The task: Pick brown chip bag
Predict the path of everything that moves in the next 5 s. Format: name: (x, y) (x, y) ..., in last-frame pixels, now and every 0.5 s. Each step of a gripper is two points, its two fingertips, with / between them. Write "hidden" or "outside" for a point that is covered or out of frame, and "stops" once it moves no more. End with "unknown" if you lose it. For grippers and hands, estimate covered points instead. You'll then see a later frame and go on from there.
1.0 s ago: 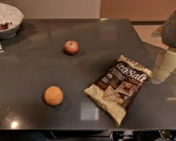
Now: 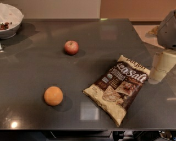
brown chip bag: (119, 88) (119, 88) (119, 88) (119, 88) (119, 88) (119, 88) (119, 86) (120, 83) (121, 80) (123, 69) (123, 55)
robot gripper: (145, 36)/(152, 83) (135, 40)/(147, 85) (122, 48)/(142, 91) (112, 56)/(139, 97) (108, 62)/(139, 100) (103, 67)/(138, 103) (105, 71)/(134, 99) (109, 75)/(127, 92) (114, 78)/(120, 85) (115, 66)/(120, 72) (117, 52)/(121, 58)

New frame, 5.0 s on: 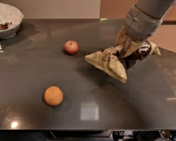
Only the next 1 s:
brown chip bag: (123, 55) (120, 43) (116, 36)
robot gripper: (117, 52)/(121, 58) (114, 40)/(119, 46) (111, 33)/(116, 38)

